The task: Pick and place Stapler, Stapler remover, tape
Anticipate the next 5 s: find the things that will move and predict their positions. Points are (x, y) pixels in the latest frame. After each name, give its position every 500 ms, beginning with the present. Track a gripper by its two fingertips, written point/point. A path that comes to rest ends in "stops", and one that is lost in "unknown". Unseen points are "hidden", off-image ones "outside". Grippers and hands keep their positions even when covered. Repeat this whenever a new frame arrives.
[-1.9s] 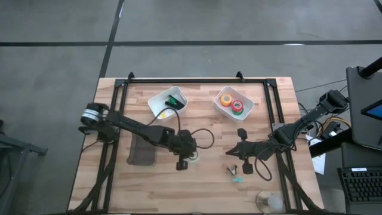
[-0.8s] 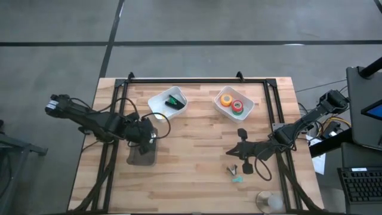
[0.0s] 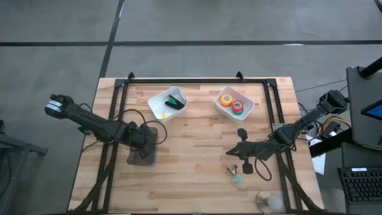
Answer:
black staple remover: (232, 170) (232, 170) (232, 170) (232, 170) (232, 170) (232, 170) (232, 170) (225, 162) (221, 159) stops
robot's left gripper: (147, 142)/(147, 142) (148, 138)/(150, 141) (174, 139)/(175, 145) (180, 141)/(179, 149) (180, 142)/(179, 150) (180, 142)/(179, 150) (179, 142)/(179, 150) (183, 145)/(182, 153) (198, 155)/(198, 163) (212, 159)/(212, 166) (214, 158)/(214, 164)
robot's right gripper: (226, 153)/(226, 153) (228, 153)/(228, 153) (234, 155)/(235, 152) (238, 161)/(240, 158) (237, 169)/(238, 166) (235, 169)/(236, 166) (234, 166)/(234, 166) (227, 158)/(227, 158) (223, 154)/(223, 154) stops

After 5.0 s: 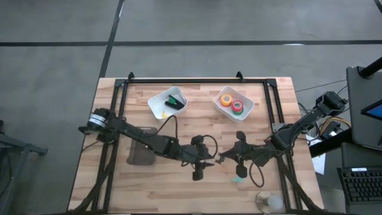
robot's left gripper: (214, 158)/(214, 164) (215, 157)/(215, 163) (215, 160)/(215, 163) (215, 163)/(215, 163) (213, 163)/(213, 163) (192, 154)/(192, 154) (148, 136)/(148, 136) (143, 147)/(143, 147) (145, 142)/(146, 143) (155, 133)/(159, 139) (195, 139)/(197, 147)
robot's right gripper: (222, 154)/(222, 154) (220, 156)/(220, 156) (220, 156)/(220, 156) (220, 156)/(220, 156) (220, 158)/(220, 154) (220, 160)/(220, 151) (220, 160)/(221, 152) (221, 159)/(221, 152) (221, 159)/(221, 152) (223, 165)/(223, 157) (235, 170)/(236, 163)

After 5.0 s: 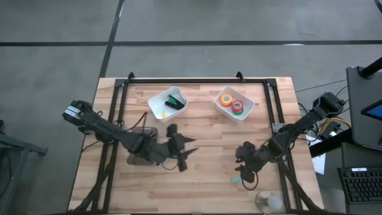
teal staple remover: (238, 179) (238, 179) (238, 179) (238, 179) (237, 179) (236, 176) (229, 168) (222, 160) (216, 153) stops
robot's left gripper: (195, 139)/(197, 147) (206, 154)/(207, 163) (207, 155)/(207, 163) (207, 155)/(207, 163) (207, 155)/(207, 163) (207, 154)/(207, 163) (207, 156)/(208, 164) (210, 153)/(211, 161) (216, 154)/(217, 162) (219, 155)/(221, 163) (220, 154)/(221, 161)
robot's right gripper: (235, 170)/(236, 163) (238, 178)/(238, 172) (237, 177)/(238, 172) (236, 180)/(236, 175) (236, 179)/(236, 176) (236, 177)/(236, 177) (226, 161)/(226, 161) (222, 152)/(222, 152) (217, 157)/(217, 157) stops

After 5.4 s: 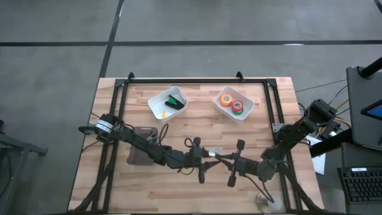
teal staple remover: (215, 152) (215, 153) (214, 153) (206, 148) (176, 137) hidden hidden hidden hidden (151, 144) (151, 144)
robot's left gripper: (220, 154)/(221, 160) (220, 157)/(220, 158) (220, 157)/(220, 157) (215, 151)/(215, 151) (177, 136)/(178, 136) (151, 139)/(151, 139) (148, 147)/(149, 147) (150, 142)/(153, 144) (156, 139)/(159, 144) (175, 141)/(175, 141) (193, 150)/(193, 150)
robot's right gripper: (215, 156)/(215, 156) (215, 157)/(215, 157) (214, 161)/(215, 157) (221, 170)/(223, 160) (221, 170)/(223, 159) (221, 169)/(222, 159) (221, 168)/(222, 158) (220, 166)/(221, 157) (218, 163)/(220, 154) (215, 159)/(216, 153) (208, 151)/(208, 151)

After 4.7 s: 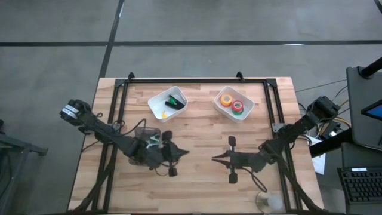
robot's left gripper: (189, 151)/(189, 151) (189, 142)/(189, 142) (166, 130)/(166, 130) (155, 126)/(155, 126) (153, 128)/(153, 129) stops
robot's right gripper: (212, 158)/(212, 157) (210, 146)/(210, 146) (228, 137)/(228, 137) (237, 131)/(237, 131) (242, 133)/(242, 133) (241, 136)/(241, 136) stops

